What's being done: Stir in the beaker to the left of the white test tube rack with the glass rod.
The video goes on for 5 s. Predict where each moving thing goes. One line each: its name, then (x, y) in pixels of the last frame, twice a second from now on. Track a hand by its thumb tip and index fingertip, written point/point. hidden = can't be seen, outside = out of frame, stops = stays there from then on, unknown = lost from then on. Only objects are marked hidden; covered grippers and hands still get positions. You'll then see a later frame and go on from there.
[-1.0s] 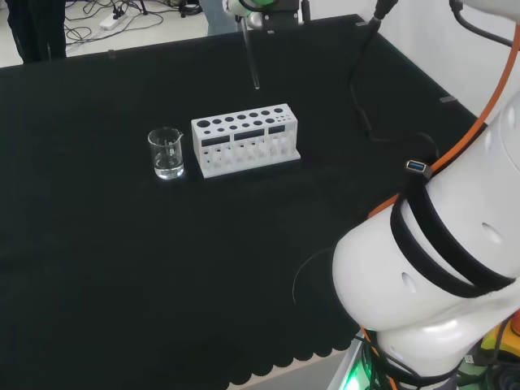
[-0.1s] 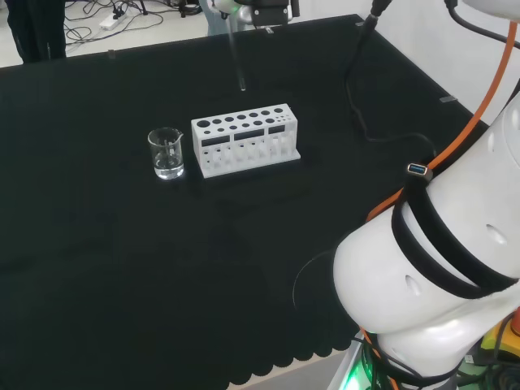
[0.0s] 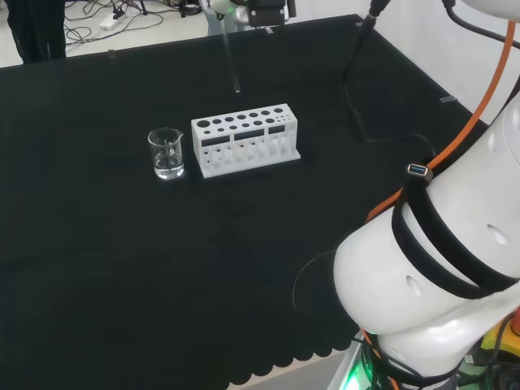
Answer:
glass rod: (228, 50) (205, 59) (182, 67) (170, 74) (162, 79) (156, 86) (151, 96) (153, 104) (156, 110) (159, 115) (162, 120)
five-fingered robot hand: (221, 13)/(214, 11) (198, 22)/(191, 19) (176, 32)/(168, 30) (164, 40)/(155, 38) (155, 47)/(145, 45) (148, 54)/(139, 51) (143, 61)/(133, 59) (145, 71)/(135, 68) (149, 78)/(140, 76) (153, 84)/(143, 81) (157, 89)/(147, 87)

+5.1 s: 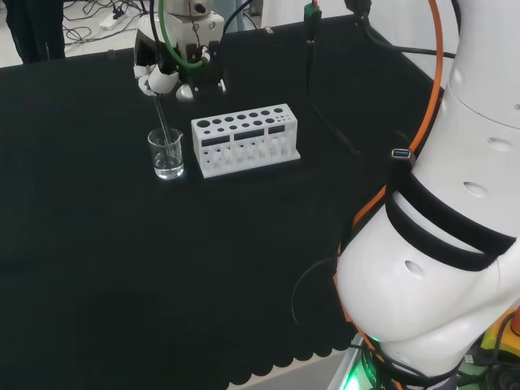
glass rod: (162, 121) (151, 119) (154, 111) (166, 117) (157, 124) (158, 122) (165, 117) (160, 118) (153, 121) (158, 111) (169, 115)
five-fingered robot hand: (158, 90)/(148, 88) (145, 85)/(135, 82) (150, 79)/(140, 77) (163, 85)/(152, 84) (151, 93)/(140, 91) (153, 90)/(142, 89) (160, 85)/(150, 84) (156, 87)/(145, 85) (149, 89)/(138, 88) (154, 79)/(144, 78) (167, 82)/(157, 80)

